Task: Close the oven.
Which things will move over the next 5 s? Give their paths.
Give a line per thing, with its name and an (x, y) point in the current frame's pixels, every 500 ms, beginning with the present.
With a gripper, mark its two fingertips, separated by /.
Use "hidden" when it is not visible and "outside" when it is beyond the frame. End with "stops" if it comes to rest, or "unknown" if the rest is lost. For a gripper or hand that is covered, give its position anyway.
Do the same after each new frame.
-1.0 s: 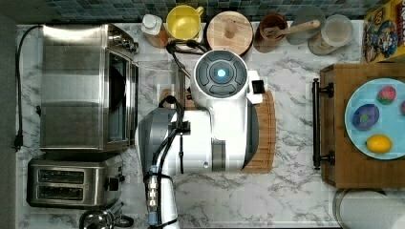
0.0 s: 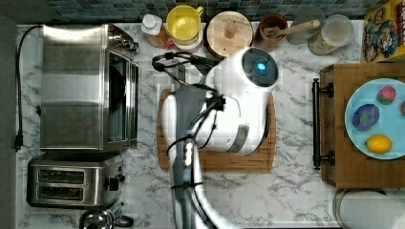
glass toaster oven door: (159, 104) (159, 104) (159, 104) (159, 104) (159, 104) (159, 104) (159, 104) (154, 103) (148, 102) (132, 100) (118, 100)
gripper: (195, 106)/(189, 104) (211, 106)/(206, 106) (217, 115)/(213, 114) (201, 117)/(197, 117) (187, 117)/(183, 117) (186, 116)/(182, 115) (185, 115)/(181, 115) (177, 113)/(173, 113) (162, 109)/(157, 110) (136, 106)/(130, 108) (106, 116)/(101, 118)

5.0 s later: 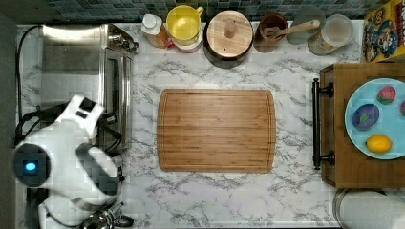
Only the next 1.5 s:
gripper: (106, 116)/(101, 118) (104, 114)/(98, 113) (118, 106)/(112, 105) (124, 101)/(118, 101)

